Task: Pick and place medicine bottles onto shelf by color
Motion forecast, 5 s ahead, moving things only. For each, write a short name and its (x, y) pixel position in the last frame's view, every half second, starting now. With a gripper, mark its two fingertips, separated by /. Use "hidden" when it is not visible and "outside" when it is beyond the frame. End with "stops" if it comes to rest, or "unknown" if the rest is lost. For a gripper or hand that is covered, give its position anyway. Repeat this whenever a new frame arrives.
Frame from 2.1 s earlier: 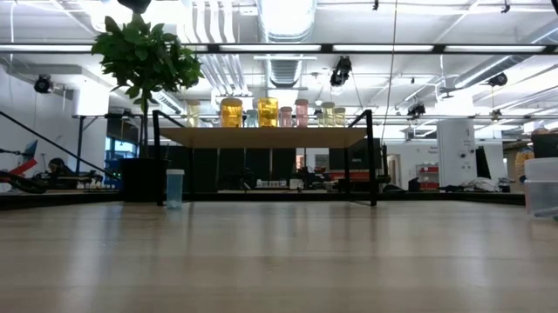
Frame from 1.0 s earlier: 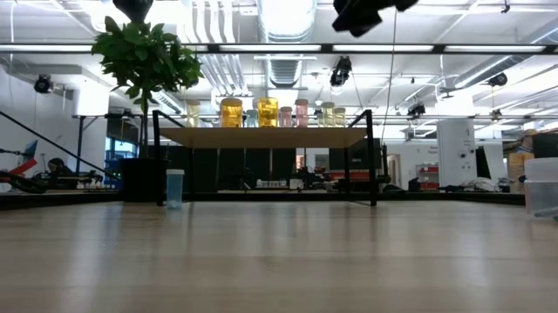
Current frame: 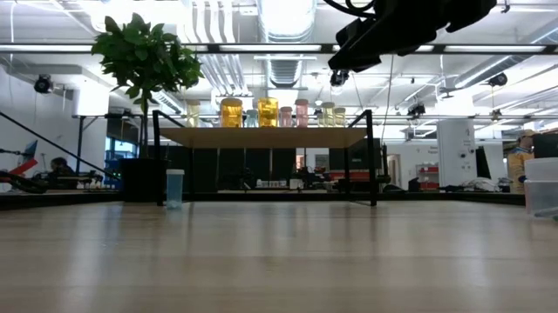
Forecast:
blue translucent pill bottle: (174, 189) (174, 189) (174, 189) (174, 189) (174, 189) (174, 189) (174, 189) (174, 189) (176, 186) (201, 96) (195, 98)
robot's left gripper: outside outside outside (146, 130)/(148, 126) (162, 179)/(166, 180) (164, 170)/(182, 177) (160, 184)/(183, 193) (167, 182)/(187, 187) (177, 182)/(186, 184) (200, 96)/(208, 94) (196, 98)/(203, 97)
robot's right gripper: (355, 54)/(336, 64) (358, 59)/(339, 68) (359, 60)/(339, 69) (359, 60)/(339, 69) (359, 60)/(339, 69) (359, 60)/(339, 69) (359, 60)/(339, 69) (359, 62)/(340, 70) (359, 62)/(340, 70) (360, 62)/(340, 71) (363, 66)/(343, 74)

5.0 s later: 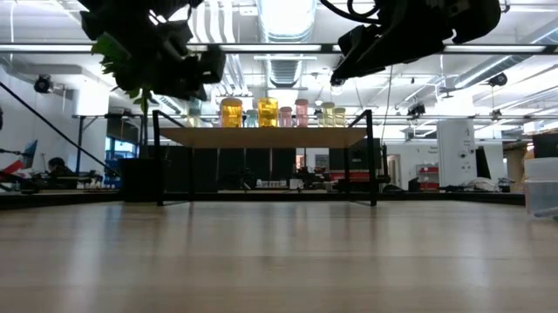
blue translucent pill bottle: (195, 98) (193, 106) (193, 111) stops
robot's left gripper: (196, 98)/(203, 97) (192, 107)/(200, 107) (191, 112)/(199, 111) (192, 115)/(201, 115) (190, 116)/(206, 116) (189, 104)/(207, 103) (188, 71)/(204, 66) (216, 10)/outside outside stops
robot's right gripper: (363, 66)/(343, 74) (363, 66)/(343, 74) (363, 66)/(343, 74) (363, 66)/(343, 74) (363, 66)/(343, 74) (363, 66)/(343, 74) (363, 66)/(343, 74) (438, 35)/(425, 65) (553, 59)/(551, 75) (555, 143)/outside (545, 155)/(553, 159)

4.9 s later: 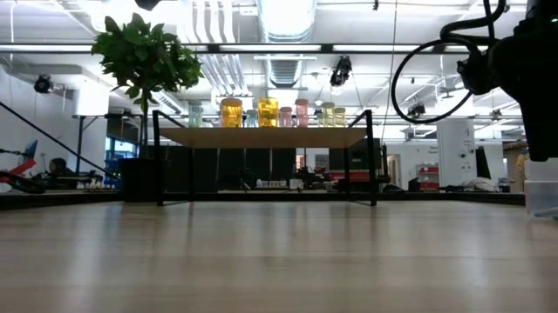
white translucent pill bottle: (548, 188) (547, 186) (524, 198) (502, 210) (459, 187) (403, 141) (310, 30) (303, 31) (305, 35) (303, 33) (299, 36)
robot's left gripper: outside outside outside outside outside outside (273, 56)/(282, 36) (281, 38)/(292, 10) (288, 28)/(297, 7) (288, 41)/(302, 11) (291, 41)/(300, 23)
robot's right gripper: (544, 155)/(554, 159) (542, 140)/(545, 143) outside/(536, 115) outside/(488, 125) (545, 212)/(478, 204) (433, 149)/(408, 143) (327, 46)/(316, 31) (318, 44)/(309, 30) stops

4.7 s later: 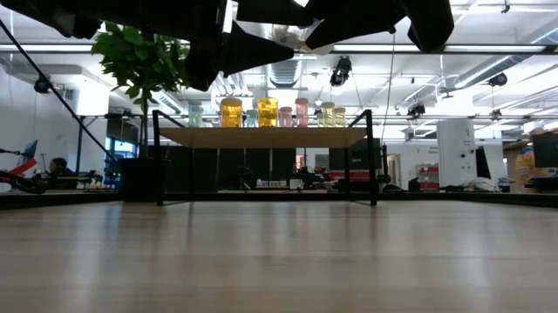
white translucent pill bottle: (302, 30) (297, 40) (292, 50) hidden hidden hidden hidden hidden (330, 1) (351, 57) (350, 76)
robot's left gripper: (288, 46)/(303, 16) (291, 40)/(299, 24) (280, 52)/(289, 39) outside outside outside outside outside outside outside outside
robot's right gripper: (316, 44)/(308, 30) (317, 46)/(307, 29) (328, 2)/outside outside outside outside outside outside outside (357, 65)/(362, 65) (346, 83)/(349, 85)

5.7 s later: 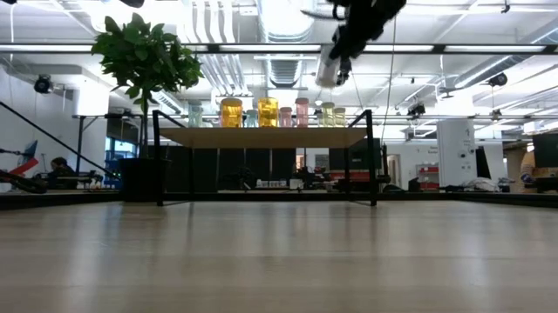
white translucent pill bottle: (329, 67) (336, 88) (344, 109) (349, 114) stops
robot's right gripper: (330, 55)/(326, 61) (343, 88)/(344, 90) (343, 101)/(344, 102) (347, 108)/(349, 109) (345, 87)/(350, 90) (370, 19)/(374, 38) outside/(531, 8) outside outside outside outside

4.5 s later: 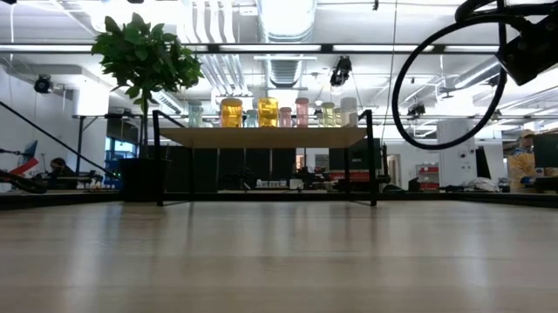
pale yellow pill bottle: hidden hidden (510, 42) (357, 18) (316, 40) (306, 74) (302, 50) (310, 26) (329, 74) (326, 94) (326, 103)
robot's right gripper: outside outside (529, 10)/(524, 29) outside (334, 45)/(325, 41) (314, 66)/(307, 62) (314, 75)/(308, 71) (317, 19)/(315, 21) (334, 63)/(332, 64) (331, 83)/(329, 83) (331, 95)/(329, 95)

